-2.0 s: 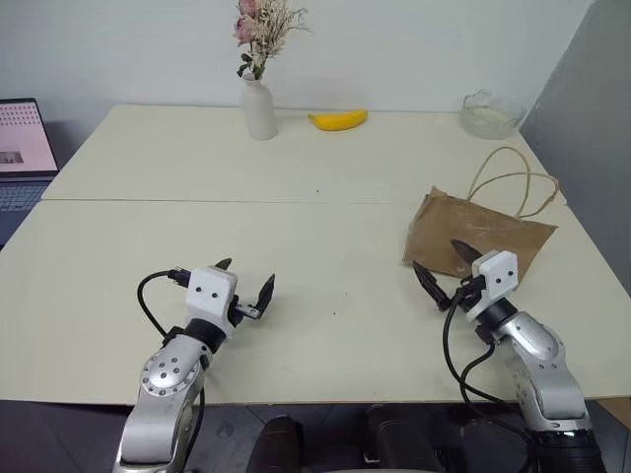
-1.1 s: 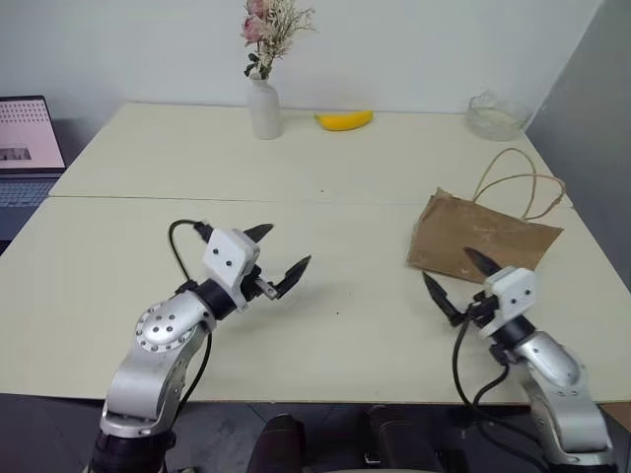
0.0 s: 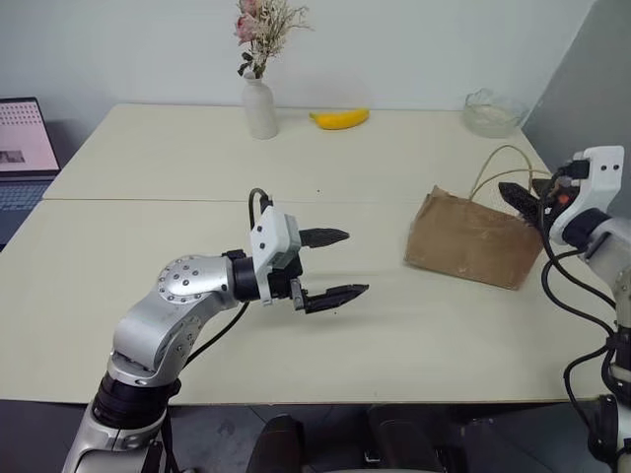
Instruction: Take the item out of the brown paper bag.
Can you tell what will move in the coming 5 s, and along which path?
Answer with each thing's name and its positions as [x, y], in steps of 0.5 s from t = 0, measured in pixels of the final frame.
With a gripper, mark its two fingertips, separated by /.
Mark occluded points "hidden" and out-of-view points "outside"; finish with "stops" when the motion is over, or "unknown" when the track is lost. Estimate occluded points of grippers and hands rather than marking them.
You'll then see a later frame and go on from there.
brown paper bag: [478, 236] [474, 232] [434, 191] [347, 183] [341, 184] [347, 195] [348, 202] [349, 204] [352, 205] stops
left gripper: [350, 236]/[370, 286] [355, 236]/[375, 287] [307, 217]/[342, 256] [246, 220]/[290, 243] [209, 216]/[259, 236] [215, 217]/[263, 238] [227, 216]/[273, 241] [253, 226]/[293, 256] [268, 221]/[306, 255] [277, 217]/[314, 252] [275, 225]/[312, 260]
right gripper: [498, 183]/[531, 180] [509, 171]/[517, 169] [444, 107]/[451, 103] [337, 100]/[344, 97] [331, 108]/[337, 105] [344, 124]/[350, 121] [352, 138]/[358, 135] [348, 150]/[357, 144] [348, 164]/[369, 146] [387, 200]/[409, 176] [378, 226]/[399, 203]

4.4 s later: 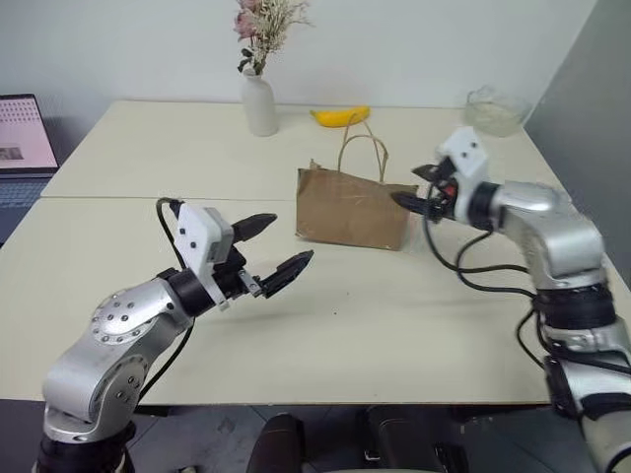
brown paper bag: [353, 205] [354, 205] [355, 204] [360, 204] [364, 204] [365, 206] [371, 219] [389, 258] [393, 268] stops
left gripper: [277, 216]/[314, 250] [275, 223]/[312, 258] [274, 231]/[310, 266] [251, 182]/[281, 208] [297, 148]/[301, 152] [316, 171]/[316, 177] [327, 206]/[326, 214] [334, 267]/[332, 271] [358, 294]/[351, 305] [397, 304]/[384, 329] [415, 311]/[401, 333]
right gripper: [389, 195]/[411, 170] [380, 221]/[401, 198] [370, 246]/[391, 225] [374, 247]/[394, 223] [390, 246]/[416, 221] [401, 252]/[428, 224] [402, 268]/[427, 236] [457, 307]/[477, 273] [475, 336]/[490, 300] [469, 335]/[485, 299] [464, 340]/[479, 303]

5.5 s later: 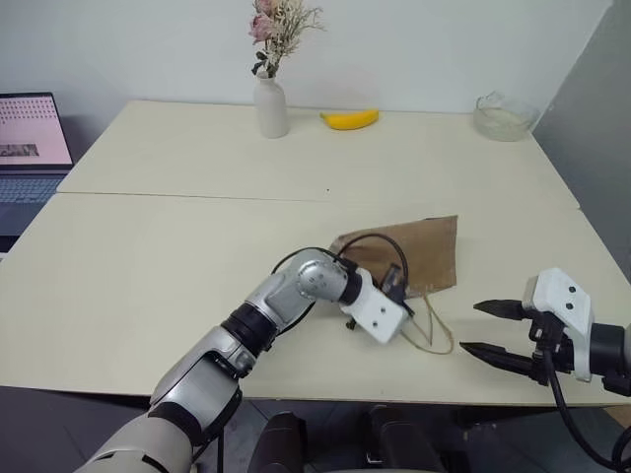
brown paper bag: [395, 265] [390, 249] [385, 236] [393, 225] [380, 221] [382, 233] [378, 236] [366, 231] [354, 227] [345, 225] [362, 237]
yellow mango: hidden hidden hidden [378, 228] [375, 231] [375, 235] [372, 235] [364, 230] [355, 226] [348, 224] hidden
left gripper: [414, 313]/[409, 317] [406, 284]/[404, 289] [399, 257]/[398, 262] [401, 187]/[400, 192] [382, 142]/[382, 147] [394, 171]/[394, 176] [398, 178]/[398, 183] [393, 164]/[393, 169] [381, 160]/[381, 164] [367, 157]/[366, 161] [359, 148]/[358, 153]
right gripper: [458, 343]/[473, 306] [411, 332]/[426, 305] [377, 314]/[387, 302] [377, 311]/[382, 308] [377, 312]/[382, 309] [367, 306]/[382, 283] [361, 280]/[379, 251] [367, 262]/[384, 225] [364, 252]/[379, 215] [362, 247]/[375, 211] [332, 270]/[353, 229]

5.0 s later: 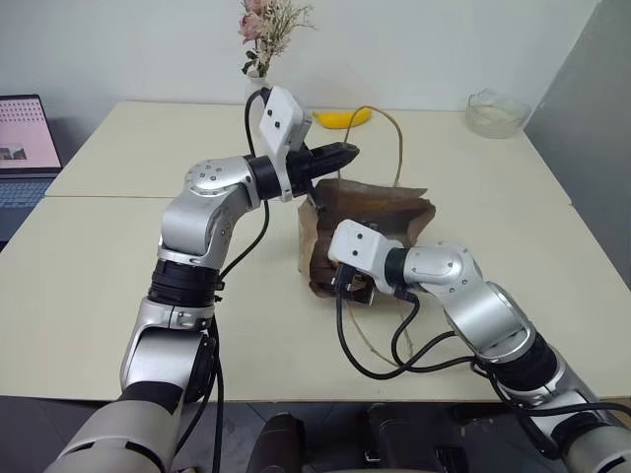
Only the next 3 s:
brown paper bag: [362, 237] [368, 242] [370, 242] [368, 235] [364, 230] [363, 229] [361, 218]
yellow mango: hidden [362, 250] [361, 249] [378, 244] [453, 221] [473, 237] [471, 241]
left gripper: [359, 148]/[358, 153] [374, 163]/[373, 167] [372, 166]/[372, 170] [369, 172]/[369, 176] [367, 174]/[367, 179] [362, 174]/[362, 179] [332, 163]/[336, 189]
right gripper: [332, 270]/[353, 229] [347, 268]/[358, 223] [347, 267]/[353, 226] [367, 266]/[375, 219] [442, 240]/[464, 203] [467, 254]/[490, 217] [424, 241]/[451, 199]

